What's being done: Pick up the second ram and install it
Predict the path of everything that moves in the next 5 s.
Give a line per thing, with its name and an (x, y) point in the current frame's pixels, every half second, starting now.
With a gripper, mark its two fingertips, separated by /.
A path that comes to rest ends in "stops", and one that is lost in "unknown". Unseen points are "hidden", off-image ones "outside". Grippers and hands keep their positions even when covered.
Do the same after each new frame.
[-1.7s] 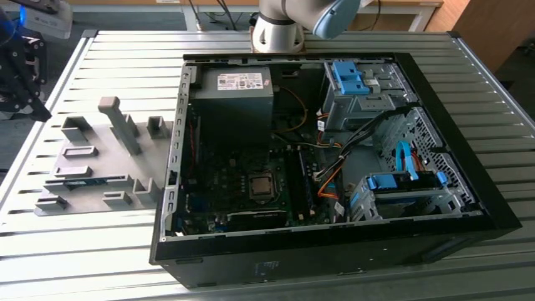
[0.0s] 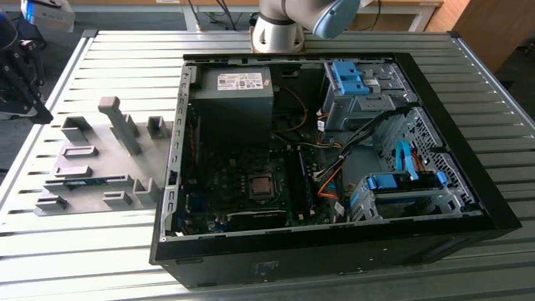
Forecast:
gripper: (47, 125)/(47, 125) (47, 125)/(47, 126) (47, 126)/(47, 127) (47, 128)/(45, 132) (50, 126)/(45, 135) (53, 123)/(45, 142) (56, 127)/(47, 148) stops

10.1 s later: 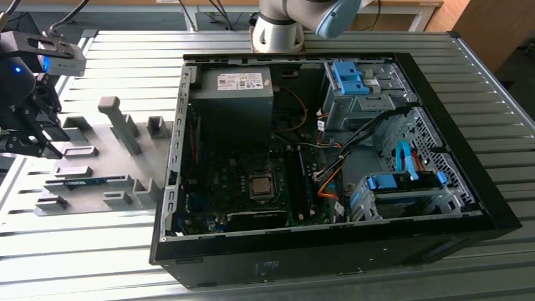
gripper: (65, 144)/(58, 160) (65, 144)/(58, 160) (67, 147)/(61, 163) (70, 149)/(64, 165) (70, 150)/(64, 166) (70, 150)/(64, 166) (71, 151)/(65, 167) (73, 153)/(67, 169) (75, 156)/(69, 172) stops

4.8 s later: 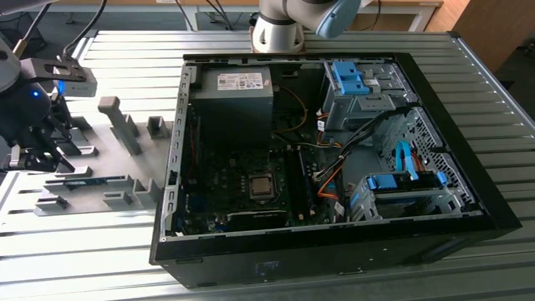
gripper: (76, 157)/(70, 173) (76, 157)/(70, 173) (76, 158)/(71, 174) (78, 161)/(73, 176) (81, 164)/(75, 180) (83, 167)/(78, 183) (83, 167)/(78, 183) (83, 168)/(78, 183) (84, 169)/(79, 184) (86, 171)/(81, 186) (87, 173)/(82, 188)

